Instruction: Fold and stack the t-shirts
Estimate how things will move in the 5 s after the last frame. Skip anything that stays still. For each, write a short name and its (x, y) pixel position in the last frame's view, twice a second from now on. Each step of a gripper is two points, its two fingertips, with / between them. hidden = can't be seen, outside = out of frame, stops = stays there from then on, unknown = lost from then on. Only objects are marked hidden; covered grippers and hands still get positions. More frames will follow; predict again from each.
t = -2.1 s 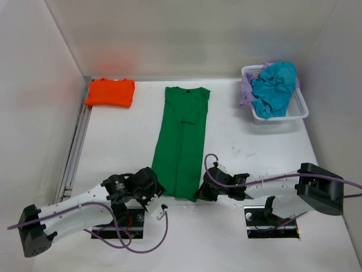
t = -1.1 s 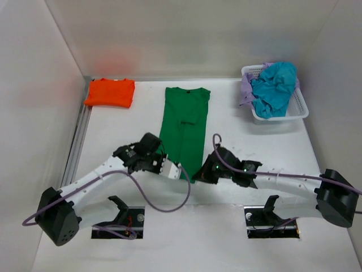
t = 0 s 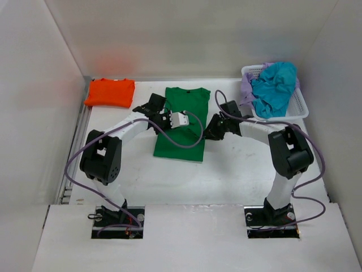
green t-shirt: (183, 125) (183, 125) (183, 125) (183, 125) (183, 125) (180, 140) (182, 163) (180, 158) (180, 154) stops
robot's left gripper: (166, 127)/(166, 130) (151, 111)/(155, 123) (159, 150)/(156, 164) (159, 148)/(159, 153) (159, 151)/(159, 154) (157, 171)/(157, 173) (150, 176)/(151, 179) (159, 141)/(160, 142) (164, 129)/(166, 131) (159, 114)/(165, 119) (165, 127)/(168, 131)
robot's right gripper: (201, 135)/(204, 137) (207, 119)/(213, 124) (201, 156)/(210, 160) (197, 161)/(205, 165) (198, 159)/(199, 159) (197, 177)/(197, 177) (199, 188)/(199, 188) (204, 156)/(204, 156) (206, 148)/(207, 148) (212, 132)/(213, 133) (203, 146)/(203, 146)

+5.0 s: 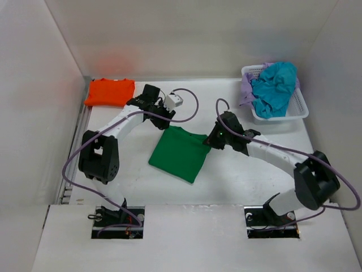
green t-shirt: (180, 154) (182, 148) (183, 146) (183, 146) (184, 147) (170, 129) (150, 104) (136, 99) (121, 92) (111, 91) (111, 97)
robot's left gripper: (165, 123)/(168, 127) (160, 126)/(165, 130) (151, 124)/(166, 132) (156, 143)/(169, 148) (171, 148)/(172, 148) (155, 125)/(157, 124) (134, 100)/(135, 100) (125, 91)/(127, 92) (106, 79)/(108, 80) (94, 84)/(98, 85) (74, 89)/(83, 91)
robot's right gripper: (203, 142)/(203, 142) (205, 128)/(205, 128) (200, 133)/(210, 137) (199, 149)/(207, 152) (198, 150)/(207, 153) (203, 144)/(211, 148) (205, 145)/(213, 150) (206, 147)/(214, 151) (207, 149)/(215, 154) (203, 148)/(212, 152) (202, 147)/(211, 151)

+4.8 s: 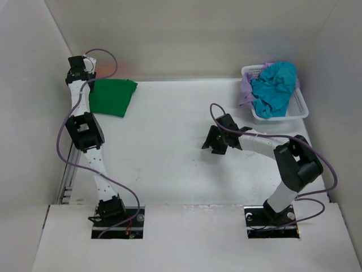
teal t-shirt: (274, 90) (274, 90) (274, 90) (274, 90) (274, 90) (272, 80) (235, 104) (186, 144) (181, 149) (181, 149) (186, 151)
robot's left gripper: (80, 88)/(88, 90) (97, 91)/(112, 95) (118, 114)/(131, 118) (127, 117)/(138, 120) (127, 117)/(138, 120) (125, 113)/(137, 117) (105, 108)/(120, 110) (104, 105)/(119, 107) (126, 144)/(137, 151) (135, 146)/(143, 151) (137, 148)/(141, 150)
robot's right gripper: (203, 147)/(211, 151) (207, 117)/(218, 120) (259, 94)/(270, 99) (255, 99)/(260, 102) (258, 107)/(258, 107) (285, 64)/(285, 64) (248, 26)/(248, 26) (213, 65)/(223, 66) (205, 130)/(219, 131) (198, 169)/(205, 170) (219, 176)/(219, 176)

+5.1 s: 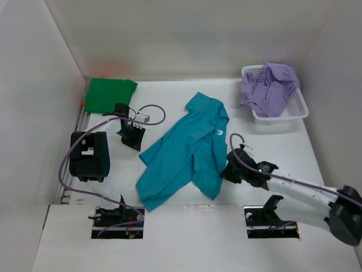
teal t-shirt: (187, 151) (187, 151) (187, 151) (187, 151) (187, 151) (183, 160) (183, 169) (183, 177) stops
robot's left gripper: (137, 148)/(141, 150) (141, 154)/(148, 161) (141, 142)/(150, 151) (143, 155)/(145, 156) (143, 160)/(144, 161) (134, 158)/(135, 159) (132, 164)/(133, 165) (134, 167)/(135, 168) stops
robot's right gripper: (220, 175)/(222, 176) (229, 157)/(238, 161) (224, 151)/(233, 154) (221, 148)/(230, 150) (196, 106)/(212, 108) (208, 128)/(208, 128) (214, 159)/(221, 159) (199, 141)/(211, 140) (206, 135)/(216, 135) (205, 128)/(216, 127) (209, 133)/(209, 133)

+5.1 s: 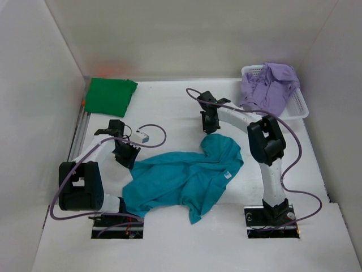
teal t-shirt: (183, 176) (180, 113) (179, 97) (181, 130) (181, 146) (183, 142) (183, 138) stops
robot's left gripper: (131, 167)/(133, 168) (120, 98)/(121, 99) (102, 75)/(104, 76) (118, 161)/(120, 162) (117, 163)/(119, 164) (119, 151)/(121, 152) (117, 151)/(119, 152) (110, 151)/(120, 155) (116, 156)/(122, 158) (119, 157)/(121, 157) (119, 157)/(121, 157)
robot's right gripper: (209, 133)/(209, 133) (220, 48)/(220, 48) (245, 67)/(245, 67) (225, 164)/(225, 164) (226, 162)/(226, 162) (228, 145)/(228, 145) (227, 131)/(227, 131) (229, 132)/(237, 134) (233, 167)/(238, 170) (233, 164)/(236, 165) (233, 165)/(233, 165)

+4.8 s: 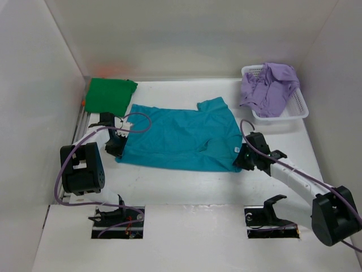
teal t-shirt: (183, 138) (183, 138) (183, 138) (183, 138) (182, 139) (180, 149) (179, 153) stops
robot's left gripper: (119, 157)/(121, 157) (119, 157)/(121, 157) (119, 156)/(121, 157) (116, 155)/(121, 157) (120, 157)/(122, 157) (117, 168)/(119, 169) (100, 173)/(110, 177) (131, 120)/(141, 130) (198, 161)/(201, 172) (201, 160)/(202, 164) (199, 162)/(199, 165)
robot's right gripper: (233, 164)/(235, 164) (235, 161)/(235, 161) (236, 156)/(240, 157) (237, 161)/(246, 167) (237, 167)/(237, 167) (235, 175)/(235, 175) (238, 183)/(244, 188) (235, 175)/(235, 176) (232, 181)/(232, 181) stops

